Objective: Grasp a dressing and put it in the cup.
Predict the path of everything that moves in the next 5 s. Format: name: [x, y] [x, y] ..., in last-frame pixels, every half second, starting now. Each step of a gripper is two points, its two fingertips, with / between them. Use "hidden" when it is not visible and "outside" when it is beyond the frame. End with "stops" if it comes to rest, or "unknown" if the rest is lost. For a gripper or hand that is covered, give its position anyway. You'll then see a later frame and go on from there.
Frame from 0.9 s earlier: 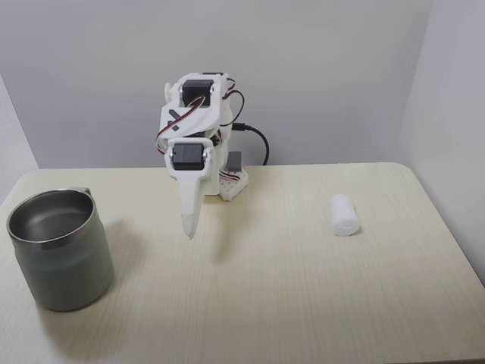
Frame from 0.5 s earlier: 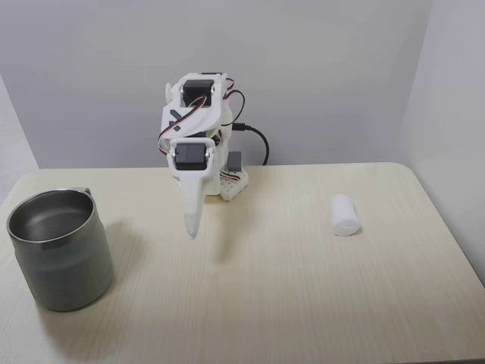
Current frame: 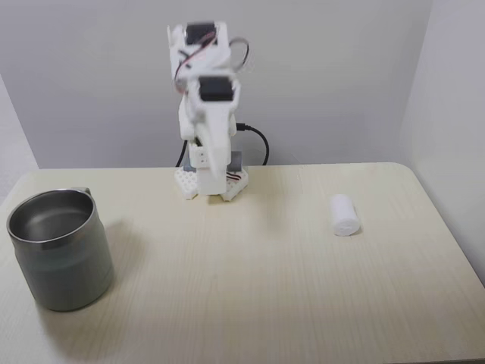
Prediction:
white gauze roll: [344, 215] [344, 215] [344, 215] [344, 215] [345, 216] [354, 201] [369, 174] [241, 127] [114, 81] [69, 138] [33, 184]
white robot gripper: [219, 180]/[217, 177] [290, 131]/[278, 136] [354, 168]/[317, 167] [365, 201]/[327, 199] [359, 213]/[329, 212] [366, 198]/[340, 200] [379, 173]/[355, 179] [250, 135]/[242, 137] [121, 97]/[129, 96] [70, 154]/[82, 149] [25, 198]/[45, 192]

